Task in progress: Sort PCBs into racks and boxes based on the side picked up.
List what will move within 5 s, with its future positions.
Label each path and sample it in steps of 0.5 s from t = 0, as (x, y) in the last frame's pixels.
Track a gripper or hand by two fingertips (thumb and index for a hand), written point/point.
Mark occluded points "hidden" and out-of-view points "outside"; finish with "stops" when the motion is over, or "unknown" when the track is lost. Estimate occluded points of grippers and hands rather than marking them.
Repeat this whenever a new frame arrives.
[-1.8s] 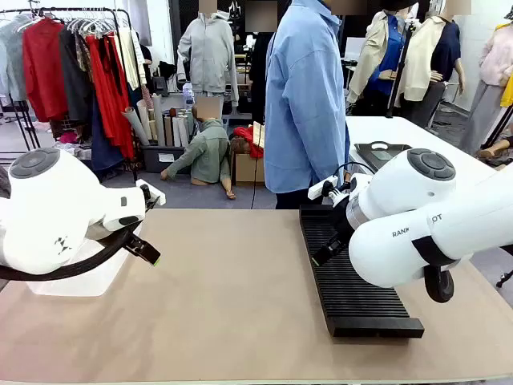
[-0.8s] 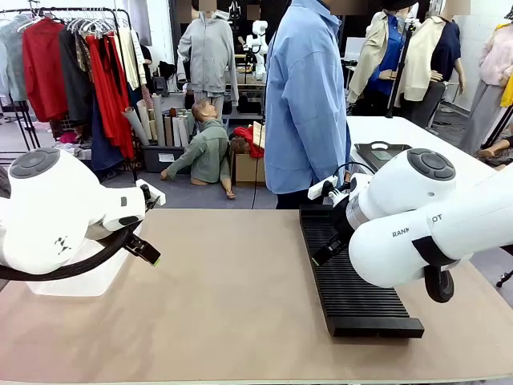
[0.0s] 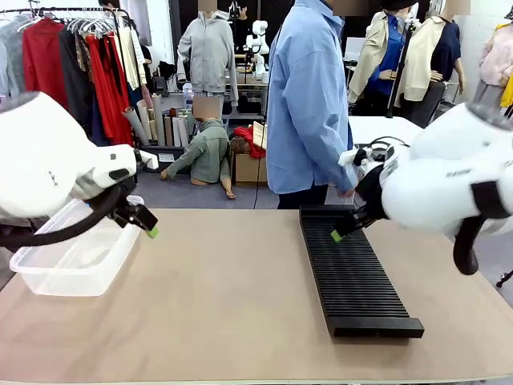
black tray: (393, 160) (391, 151) (382, 144) (337, 150) (273, 167) (244, 176) (255, 179) (254, 180) (248, 182) (241, 183) (237, 185)
green circuit board: hidden hidden (387, 150) (326, 155) (249, 170) (216, 180) (229, 177) (237, 171) (236, 169) (233, 167) (229, 168)
green circuit board: hidden hidden (385, 140) (343, 146) (290, 164) (266, 174) (278, 179) (278, 180) (272, 180) (264, 180) (262, 181)
hand on the left: (354, 191)/(349, 198) (380, 170)/(376, 178) (384, 153)/(381, 161) (300, 154)/(294, 160) (231, 162)/(217, 168) (227, 171)/(201, 176) (231, 169)/(215, 171) (237, 161)/(227, 165) (235, 157)/(226, 162) (232, 154)/(223, 159) (228, 154)/(219, 160)
hand on the right: outside outside (376, 125)/(371, 130) (363, 135)/(359, 140) (315, 160)/(323, 165) (293, 170)/(299, 178) (299, 177)/(310, 185) (297, 179)/(310, 186) (290, 178)/(304, 185) (283, 177)/(296, 183) (280, 179)/(294, 185)
robot's left gripper: (155, 236)/(128, 226) (147, 199)/(126, 201) (117, 174)/(107, 190) (83, 160)/(77, 182) (74, 160)/(71, 183) (77, 161)/(74, 184) (77, 162)/(74, 185) (77, 162)/(74, 185) (77, 162)/(74, 185) (77, 163)/(74, 185) (100, 167)/(103, 192)
robot's right gripper: (363, 226)/(335, 238) (380, 216)/(354, 215) (390, 202)/(383, 186) (411, 202)/(417, 179) (417, 195)/(429, 169) (415, 189)/(430, 162) stops

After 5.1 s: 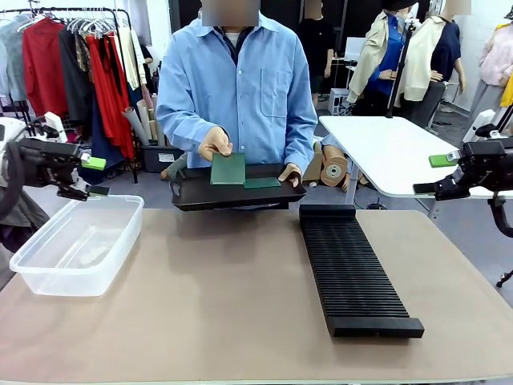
green circuit board: (228, 168) (226, 174) (226, 180) (223, 184) (219, 187) (215, 190) stops
hand on the left: (228, 154)/(218, 160) (226, 159)/(215, 164) (226, 164)/(215, 169) (223, 168)/(213, 172) (220, 170)/(209, 174) (216, 173)/(206, 176) (216, 174)/(206, 177) (217, 174)/(206, 177) (217, 174)/(206, 177) (218, 173)/(205, 177) (205, 171)/(193, 178)
robot's left gripper: (104, 166)/(109, 191) (127, 168)/(134, 193) (153, 166)/(160, 191) (177, 171)/(182, 195) (197, 175)/(201, 198) (215, 176)/(217, 198) (218, 182)/(219, 195) (220, 188)/(221, 191) stops

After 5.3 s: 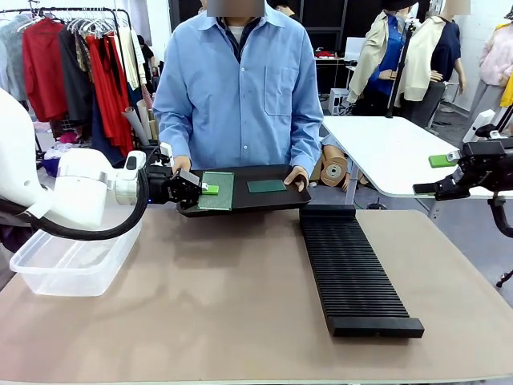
black tray: (243, 189) (243, 189) (243, 188) (243, 185) (248, 182) (251, 181) (243, 181) (239, 182) stops
green circuit board: (216, 191) (216, 191) (216, 190) (193, 182) (152, 182) (112, 190) (92, 211) (91, 223) (95, 232) (99, 240) (101, 243)
green circuit board: (266, 186) (267, 187) (267, 186) (269, 183) (273, 181) (275, 180) (268, 180) stops
hand on the right: (285, 183)/(301, 189) (286, 184)/(301, 190) (286, 183)/(301, 189) (288, 181)/(302, 188) (293, 179)/(306, 186) (295, 178)/(308, 184) (288, 177)/(302, 184) (281, 176)/(297, 184) (260, 172)/(289, 183) (248, 173)/(284, 184) (255, 177)/(284, 186)
robot's left gripper: (220, 191)/(220, 191) (220, 191)/(220, 191) (220, 191)/(220, 191) (204, 180)/(204, 180) (149, 183)/(149, 184) (112, 196)/(111, 197) (95, 213)/(94, 213) (93, 225)/(92, 225) (98, 235)/(97, 235) (101, 244)/(100, 244) (105, 246)/(104, 246)

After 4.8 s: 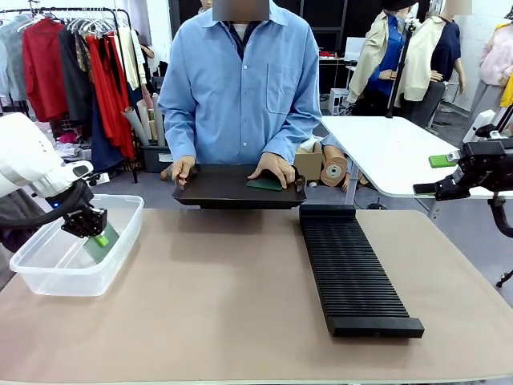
black tray: (240, 185) (240, 186) (240, 186) (241, 186) (243, 186) (245, 187) (246, 188) (249, 188) (252, 186) (249, 186) (244, 186)
green circuit board: (101, 242) (101, 243) (96, 252) stops
green circuit board: (265, 184) (267, 180) (267, 178) (268, 178) (268, 180) (270, 182) (271, 180) (268, 168) (262, 153) (253, 156) (243, 164)
hand on the left: (183, 177)/(175, 181) (184, 179)/(176, 182) (184, 178)/(176, 182) (184, 178)/(176, 182) (186, 177)/(178, 183) (188, 178)/(180, 183) (189, 179)/(181, 184) (193, 178)/(184, 183) (195, 178)/(187, 183) (191, 179)/(183, 183) (186, 180)/(178, 184)
hand on the right: (249, 177)/(284, 187) (264, 177)/(285, 184) (266, 173)/(285, 179) (267, 171)/(283, 176) (266, 171)/(279, 175) (267, 173)/(278, 176) (268, 171)/(279, 174) (265, 159)/(276, 162) (257, 145)/(269, 149) (249, 148)/(260, 151) (240, 155)/(251, 158)
robot's left gripper: (104, 247)/(104, 247) (107, 239)/(99, 241) (107, 223)/(85, 227) (104, 213)/(73, 217) (104, 213)/(73, 217) (104, 213)/(73, 217) (105, 213)/(74, 217) (120, 191)/(102, 208) (106, 157)/(100, 182) (107, 147)/(107, 175) (107, 148)/(106, 175)

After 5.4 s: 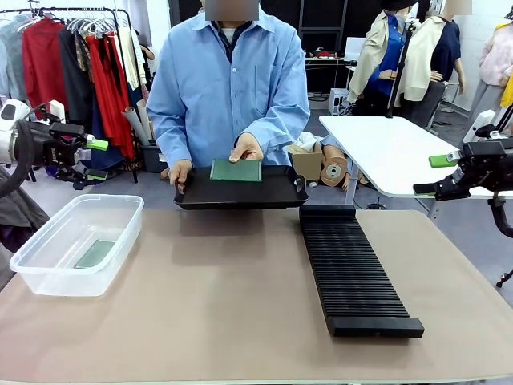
green circuit board: (236, 170) (239, 170) (243, 172) (246, 173) (248, 174) (249, 175) (251, 175) (253, 174) (256, 173) stops
hand on the right: (232, 160)/(244, 164) (235, 161)/(247, 164) (238, 164)/(250, 167) (241, 164)/(253, 167) (242, 165)/(254, 168) (243, 166)/(255, 168) (245, 165)/(257, 168) (247, 165)/(259, 167) (251, 164)/(262, 167) stops
robot's right gripper: (415, 190)/(429, 163) (397, 184)/(411, 157) (376, 183)/(387, 157) (354, 179)/(363, 153) (322, 186)/(326, 162) (305, 186)/(306, 163) (289, 185)/(288, 163) (281, 181)/(280, 157) (275, 180)/(274, 156) stops

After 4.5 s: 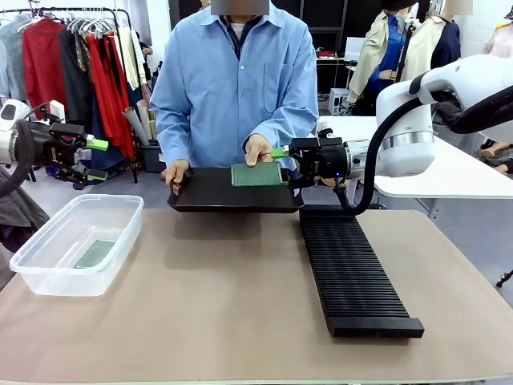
hand on the right: (251, 164)/(262, 167) (253, 164)/(264, 167) (253, 164)/(264, 166) (253, 163)/(263, 165) (251, 159)/(262, 162) (250, 159)/(261, 162) (248, 160)/(260, 162) (249, 162)/(261, 165) (261, 169)/(271, 175) (273, 177)/(282, 186) (280, 180)/(288, 191)
robot's right gripper: (273, 179)/(271, 154) (273, 179)/(272, 154) (272, 177)/(272, 152) (268, 175)/(268, 154) (263, 170)/(263, 162) (259, 171)/(259, 170) stops

